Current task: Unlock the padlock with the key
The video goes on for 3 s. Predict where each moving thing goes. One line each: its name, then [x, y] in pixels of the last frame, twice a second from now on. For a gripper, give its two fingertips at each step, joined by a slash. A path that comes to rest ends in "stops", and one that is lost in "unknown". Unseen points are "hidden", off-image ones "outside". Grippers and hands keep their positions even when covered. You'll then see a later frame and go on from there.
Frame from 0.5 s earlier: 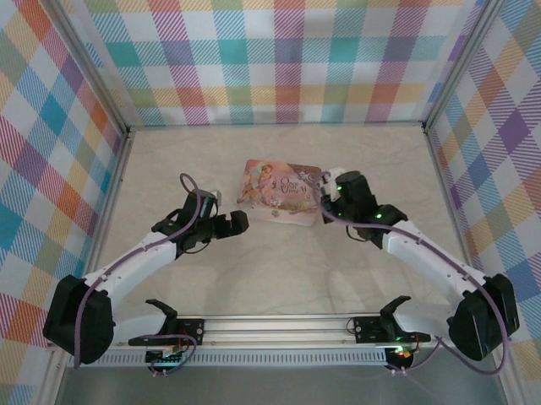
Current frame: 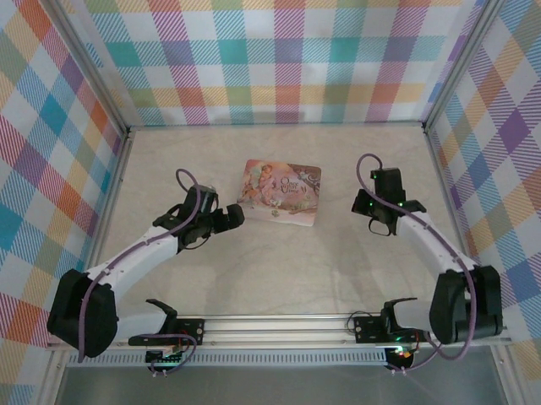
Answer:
robot's left gripper: [210, 223]/[237, 215] [209, 224]/[236, 215] [208, 223]/[234, 213] [173, 202]/[203, 190] [158, 212]/[186, 205] [165, 205]/[194, 200] [166, 205]/[194, 200]
robot's right gripper: [360, 201]/[361, 201] [360, 210]/[361, 210] [358, 203]/[365, 208] [374, 184]/[400, 198] [375, 196]/[405, 202] [360, 193]/[389, 193] [358, 192]/[387, 193]

